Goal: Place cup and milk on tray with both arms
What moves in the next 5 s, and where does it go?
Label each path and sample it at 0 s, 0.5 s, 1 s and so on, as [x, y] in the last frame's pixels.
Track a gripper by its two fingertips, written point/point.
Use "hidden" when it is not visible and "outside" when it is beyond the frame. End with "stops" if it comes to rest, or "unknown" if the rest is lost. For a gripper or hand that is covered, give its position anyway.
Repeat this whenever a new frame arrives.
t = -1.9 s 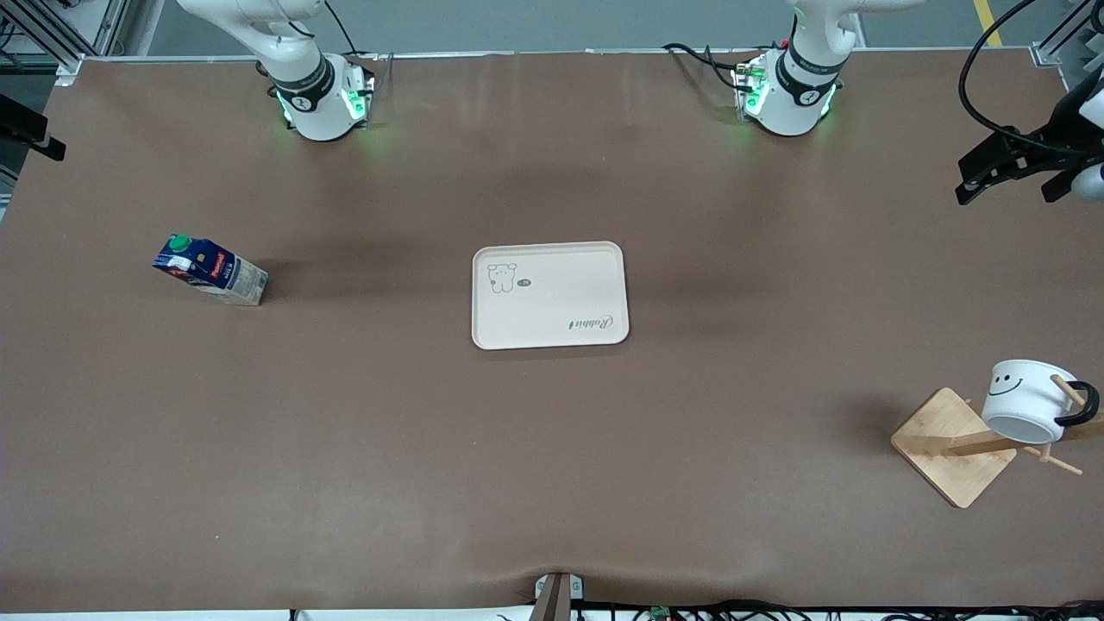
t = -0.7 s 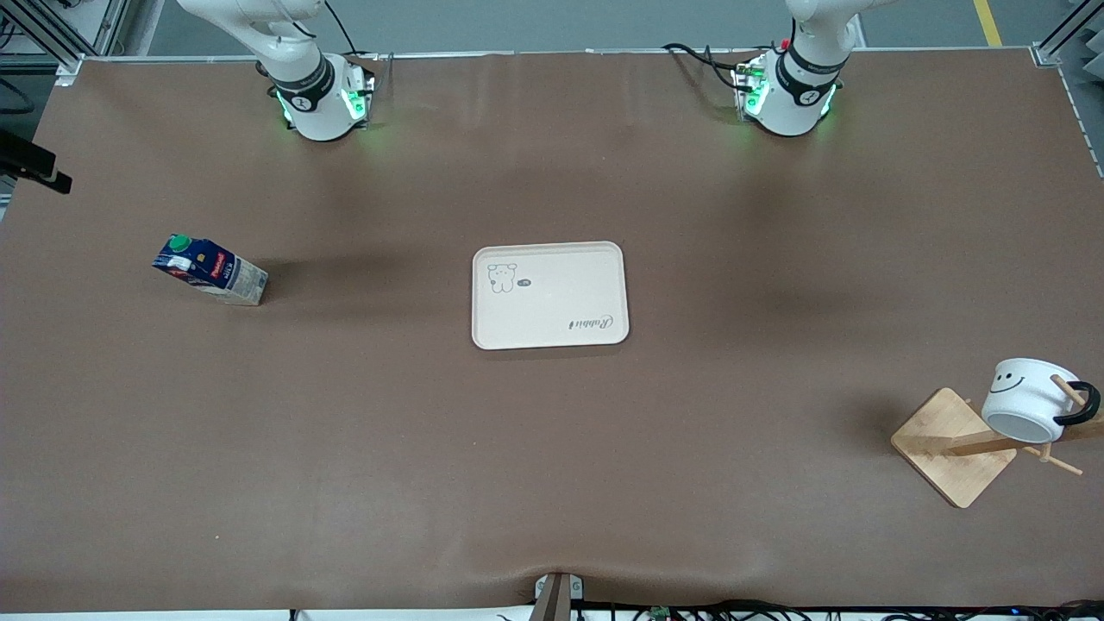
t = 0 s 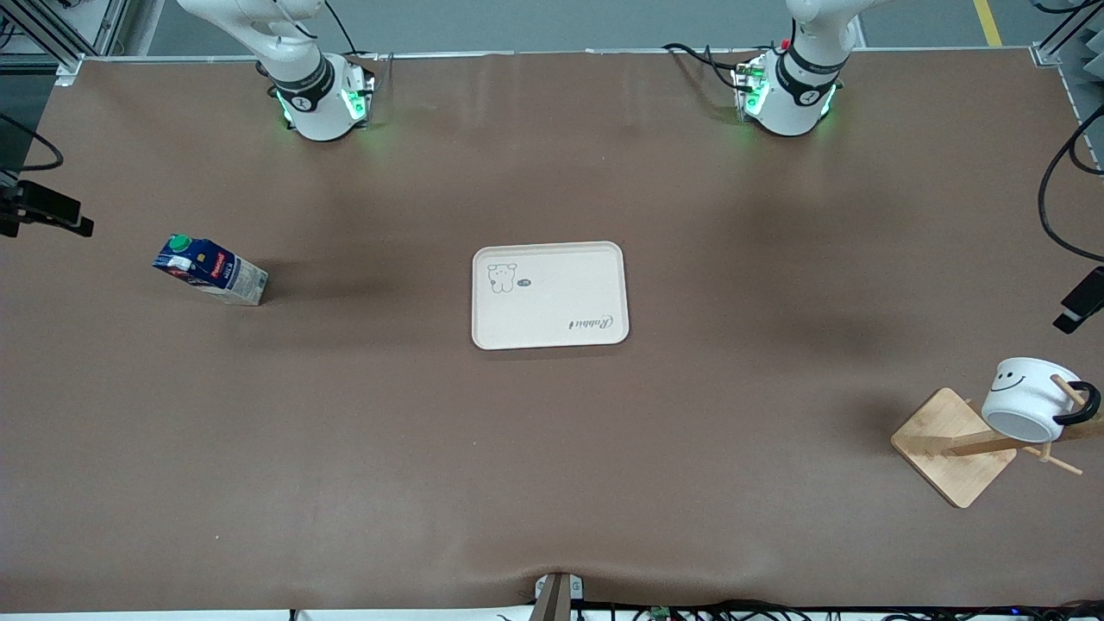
white smiley mug: [1035, 400] [1035, 400] [1035, 400] [1038, 404] [1038, 407] [1012, 396] [918, 369] [789, 338] [662, 306] [616, 284] [600, 273]
robot's left gripper: [1065, 330]/outside [1031, 347]/[1076, 333] [1013, 368]/[1052, 359] [1019, 378]/[1038, 375] [1006, 385]/[1012, 384] [996, 377]/[1002, 377] [896, 351]/[901, 351] [769, 326]/[774, 325] [639, 282]/[644, 281] [580, 266]/[584, 265] [580, 268]/[584, 267]
robot's right gripper: [20, 230]/[89, 230] [26, 245]/[90, 248] [41, 259]/[93, 265] [53, 256]/[104, 261] [59, 250]/[109, 255] [88, 244]/[136, 253] [128, 238]/[172, 248] [146, 239]/[187, 251] [151, 242]/[190, 255] [167, 238]/[200, 249] [177, 235]/[200, 243]

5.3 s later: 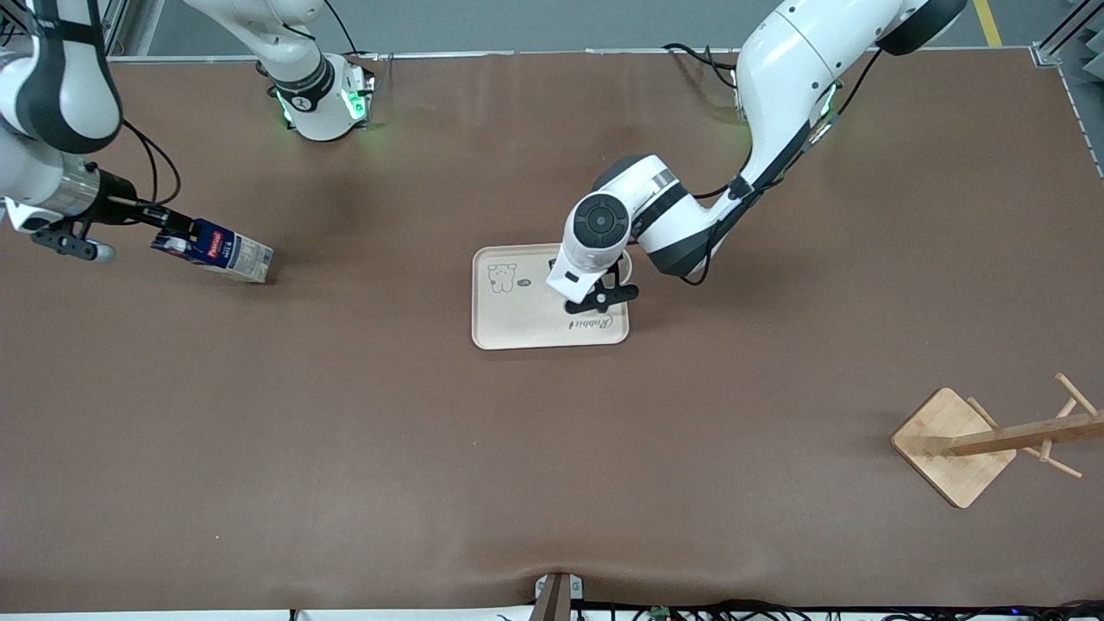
blue and white milk carton: [216, 250] [202, 247] [310, 241] [388, 252] [462, 265] [498, 275] [512, 279] stops
robot's left gripper: [579, 267]/[585, 266] [562, 277]/[596, 269] [617, 303]/[670, 291] [788, 323]/[850, 306] [883, 288]/[955, 271] [925, 262]/[1003, 244] [924, 247]/[1004, 231] [959, 221]/[1041, 209] [972, 206]/[1049, 194] [956, 206]/[1033, 196] [957, 206]/[1033, 196]
robot's right gripper: [174, 223]/[197, 230] [157, 221]/[185, 223] [269, 211]/[301, 210] [382, 225]/[416, 223] [445, 239]/[476, 239] [474, 255]/[504, 254] [491, 260]/[519, 258] [492, 260]/[521, 258] [476, 260]/[526, 257] [463, 262]/[516, 261] [415, 259]/[473, 261]

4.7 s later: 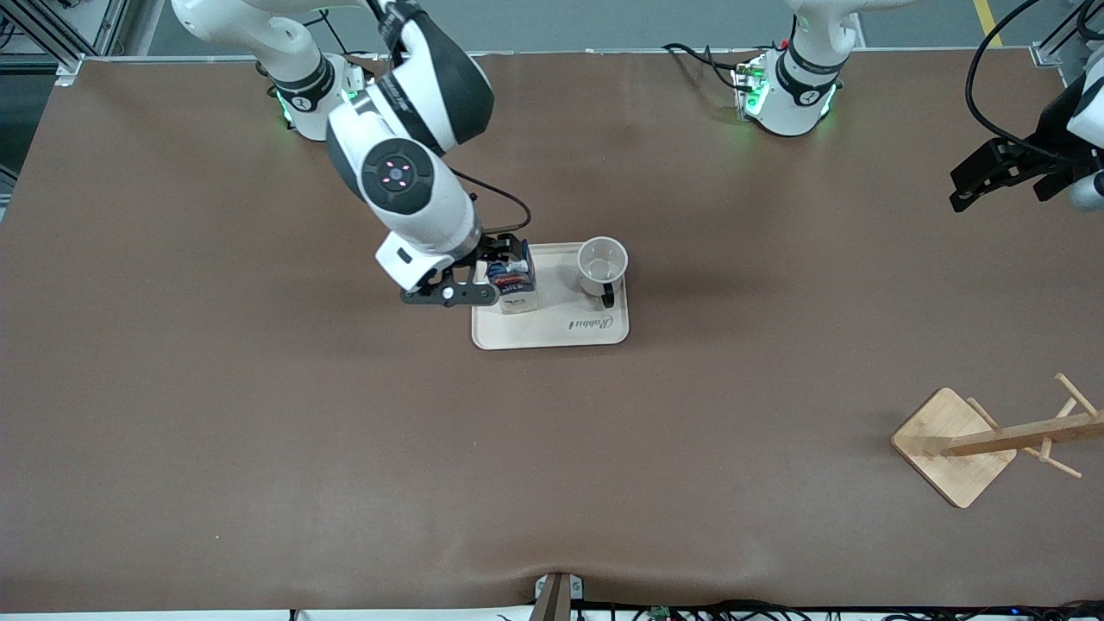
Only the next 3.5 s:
robot's right gripper: [448, 261]/[503, 261] [375, 257]/[436, 262] [204, 252]/[268, 265] [83, 221]/[154, 230] [27, 184]/[96, 191] [22, 184]/[91, 191] outside/[71, 188] outside/[72, 188]

